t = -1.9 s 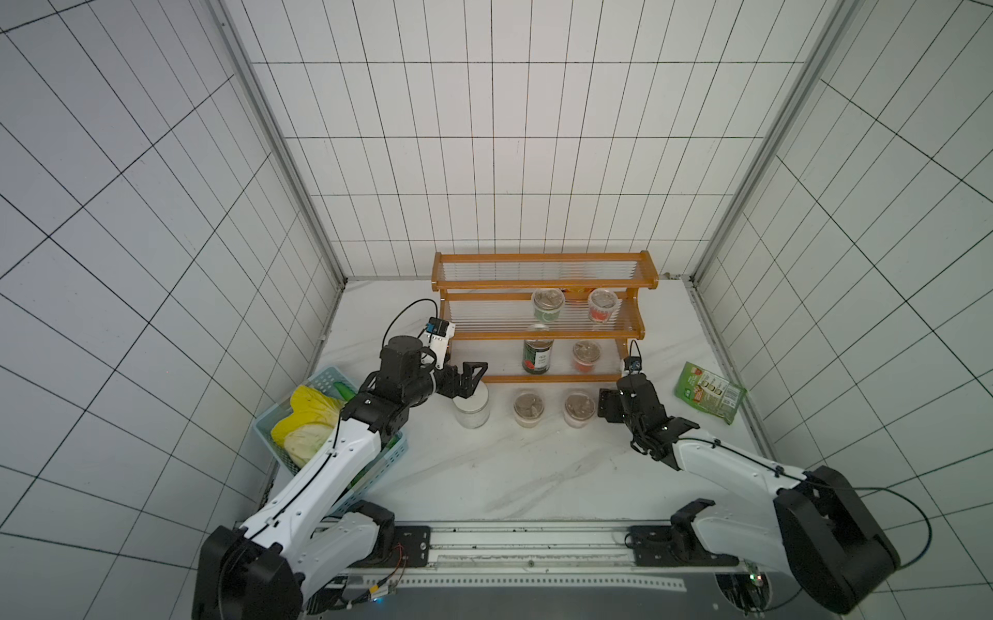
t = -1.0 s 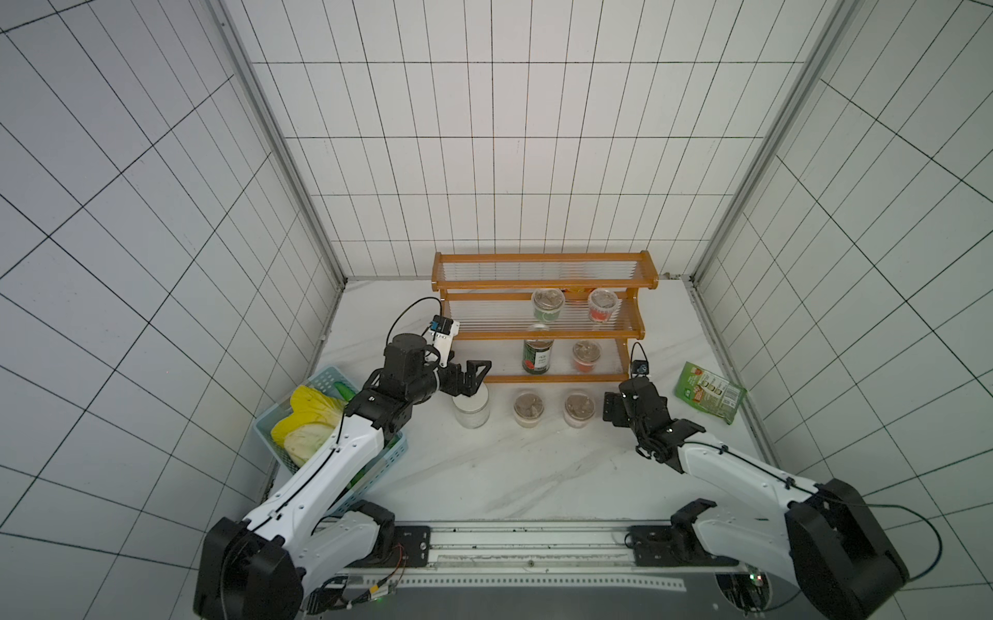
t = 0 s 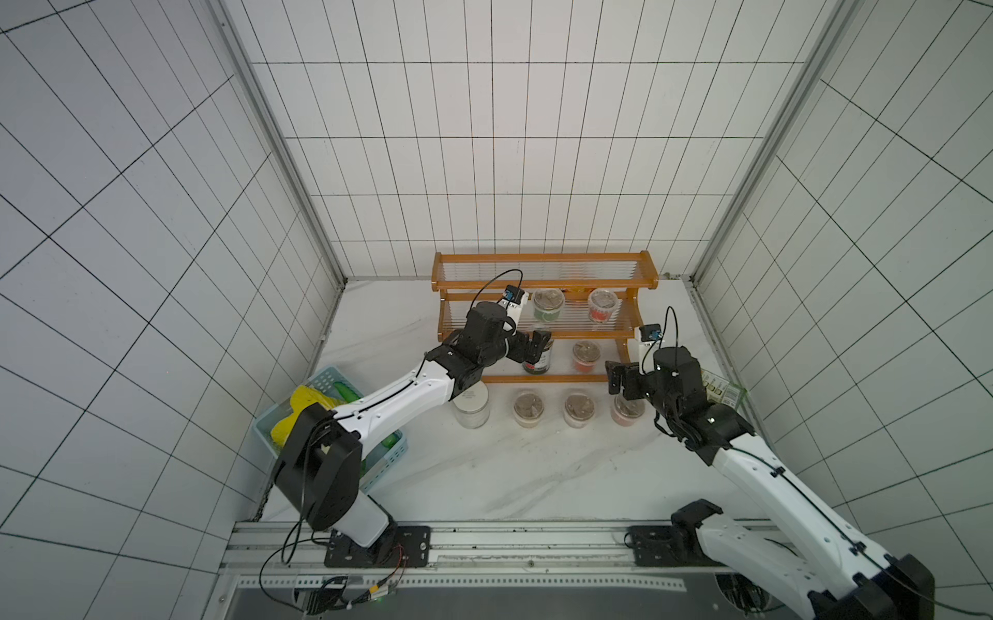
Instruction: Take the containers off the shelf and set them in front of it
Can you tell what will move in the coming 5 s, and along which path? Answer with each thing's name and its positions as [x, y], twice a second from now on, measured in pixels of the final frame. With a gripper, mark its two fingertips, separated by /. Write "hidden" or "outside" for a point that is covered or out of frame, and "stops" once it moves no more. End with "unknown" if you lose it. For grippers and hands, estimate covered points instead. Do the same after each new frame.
clear tub with green label: [548, 305] [549, 305] [551, 303] [552, 303] [552, 305] [556, 344] [561, 409] [567, 474] [572, 496] [576, 507] [579, 510]
robot's left gripper: [512, 321]/[547, 334] [524, 304]/[559, 315] [529, 292]/[564, 302] [532, 292]/[565, 303] [535, 294]/[562, 305] [536, 296]/[563, 307] [535, 306]/[561, 319] [534, 313]/[561, 328] [527, 320]/[553, 336] [514, 371]/[542, 389] [508, 411]/[537, 433]

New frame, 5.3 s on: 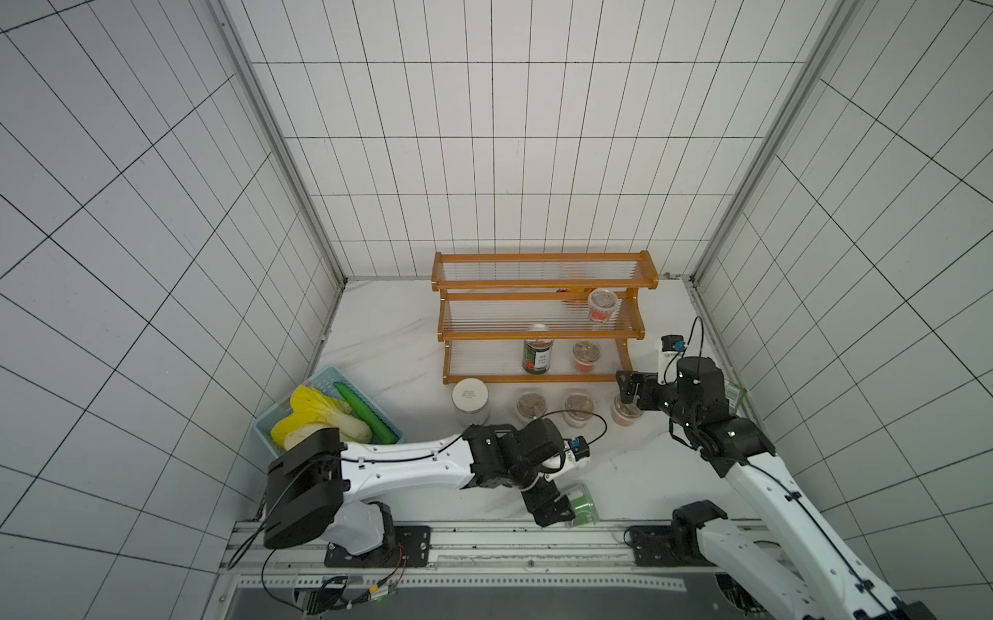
clear tub with green label: [579, 505] [582, 502] hidden hidden hidden [532, 428] [537, 422] [542, 417] [546, 410] [546, 405] [548, 400]
robot's left gripper: [527, 433]/[552, 461] [538, 463]/[554, 501] [556, 478]/[577, 518] [564, 479]/[586, 517] [563, 475]/[580, 501] [529, 422]/[549, 439] [528, 420]/[547, 438] [535, 405]/[556, 425] [542, 396]/[563, 416] [539, 392]/[564, 417] [510, 402]/[540, 433]
robot's right gripper: [613, 364]/[651, 360] [616, 368]/[654, 367] [619, 375]/[657, 376] [620, 377]/[658, 378] [621, 377]/[660, 378] [608, 379]/[641, 380] [563, 401]/[583, 398] [554, 403]/[564, 398] [542, 409]/[551, 399] stops

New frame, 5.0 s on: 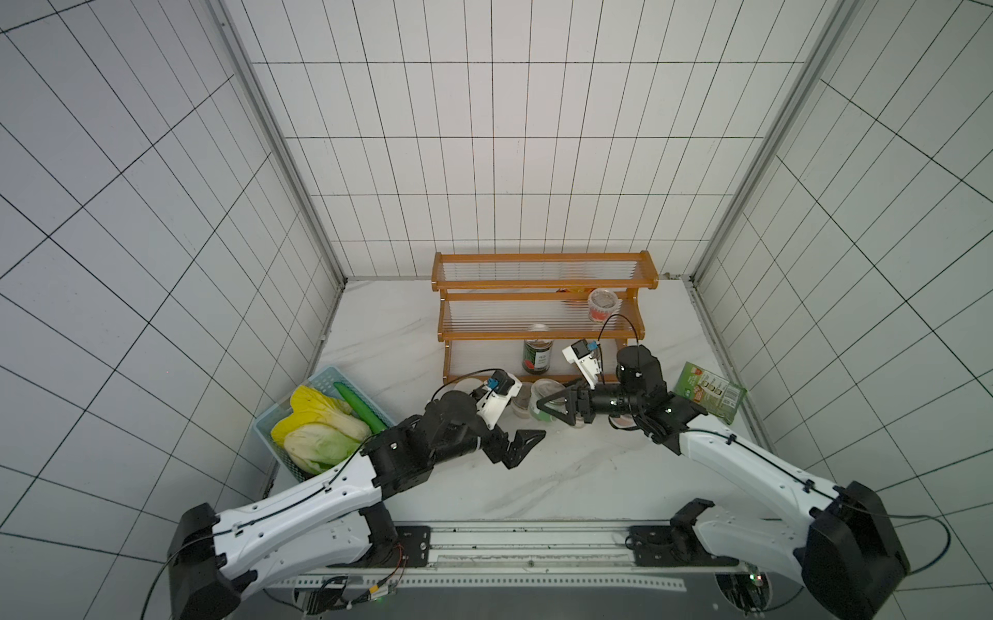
clear tub with green label: [548, 400] [515, 446] [478, 468] [470, 467] stops
robot's left gripper: [510, 402]/[540, 433] [437, 378]/[474, 382] [424, 357]/[460, 356] [429, 360]/[464, 360] [432, 361]/[466, 362] [434, 361]/[468, 363] stops
robot's right gripper: [536, 405]/[546, 394] [503, 465]/[511, 435] [470, 488]/[473, 453] [462, 491]/[466, 450] [504, 448]/[520, 406] [591, 332]/[627, 322] [589, 301]/[624, 292] [589, 298]/[618, 291] [591, 298]/[618, 290] [592, 304]/[628, 295] [593, 303]/[626, 295]

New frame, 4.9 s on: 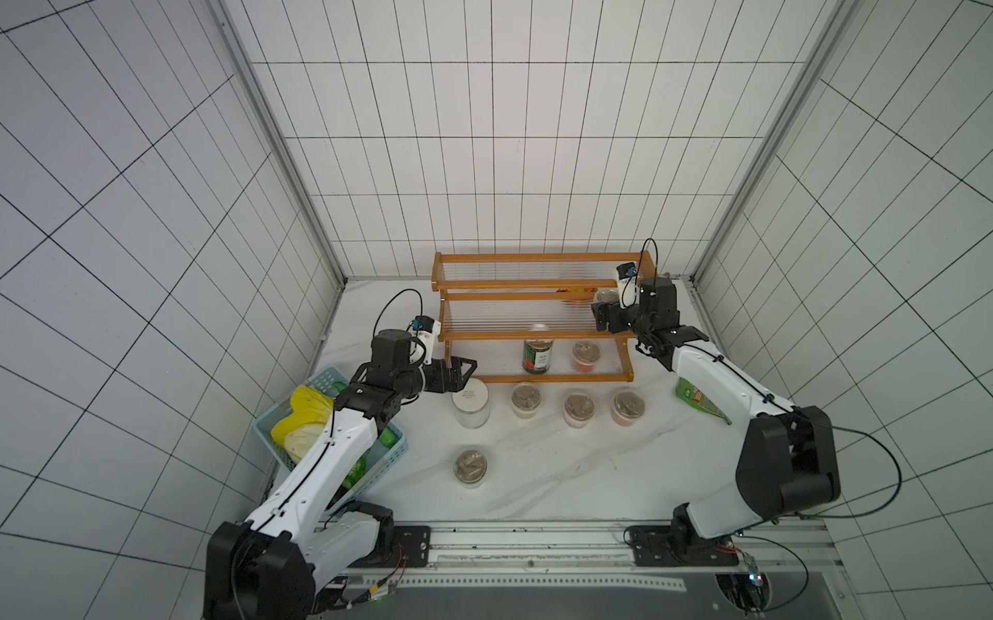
clear tub with red and white label: [607, 305] [608, 305] [610, 305] [587, 351] [547, 427] [530, 453] [530, 461] stops
robot's right gripper: [594, 305]/[627, 297] [596, 298]/[621, 292] [596, 298]/[620, 291] [583, 328]/[605, 316] [526, 444]/[538, 417] [515, 469]/[524, 442] [514, 480]/[523, 450] [519, 480]/[533, 440] [543, 424]/[568, 393] [544, 358]/[575, 342] [527, 348]/[556, 332]

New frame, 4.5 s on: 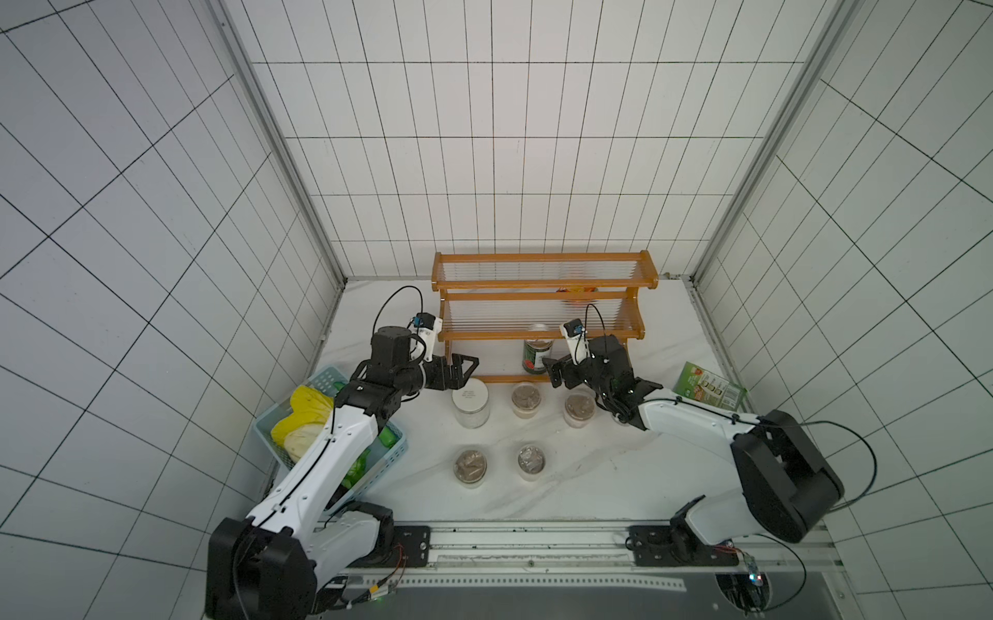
tall green can with silver lid: [537, 350] [537, 346] [538, 341] [537, 341] [541, 350] [553, 361] [566, 393] [579, 430] [586, 453] stops
robot's right gripper: [544, 358]/[575, 342] [527, 348]/[556, 332] [525, 331]/[556, 321] [525, 333]/[550, 325] [527, 342]/[552, 333] [541, 352]/[567, 340] [547, 438]/[567, 411] [563, 455]/[585, 433] [569, 454]/[600, 429] [584, 378]/[622, 366] [579, 341]/[612, 335]

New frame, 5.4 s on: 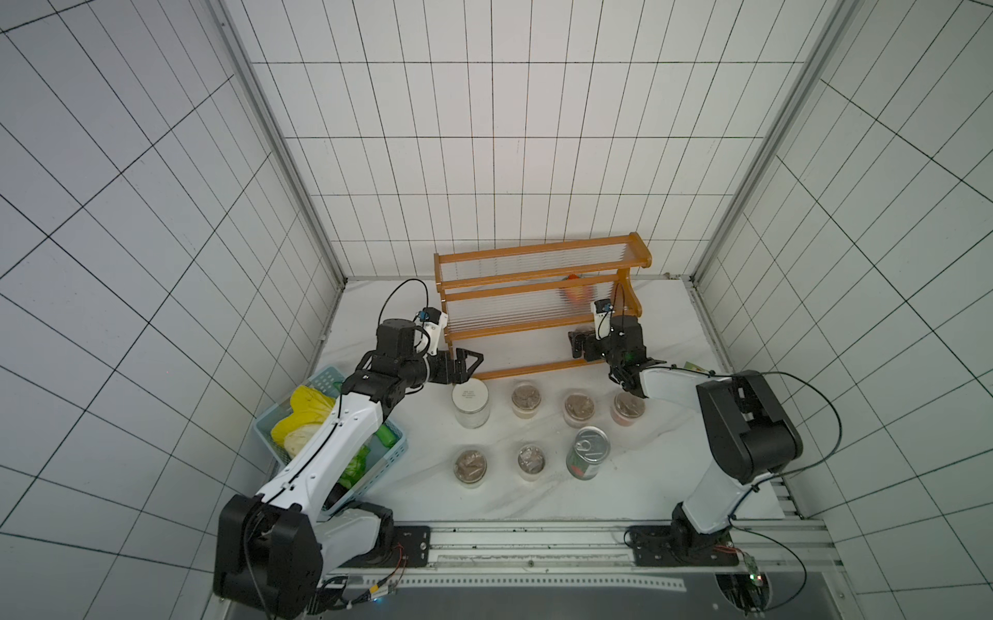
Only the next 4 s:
clear tub with red label: [585, 339] [585, 338] [586, 339] [597, 346] [621, 377] [634, 422] [635, 445] [630, 454] [635, 459]
robot's right gripper: [571, 333]/[602, 326] [571, 331]/[602, 325] [575, 334]/[601, 330] [583, 333]/[610, 329] [607, 366]/[637, 362] [622, 416]/[655, 419] [619, 432]/[650, 438] [613, 437]/[649, 445] [627, 435]/[669, 445]

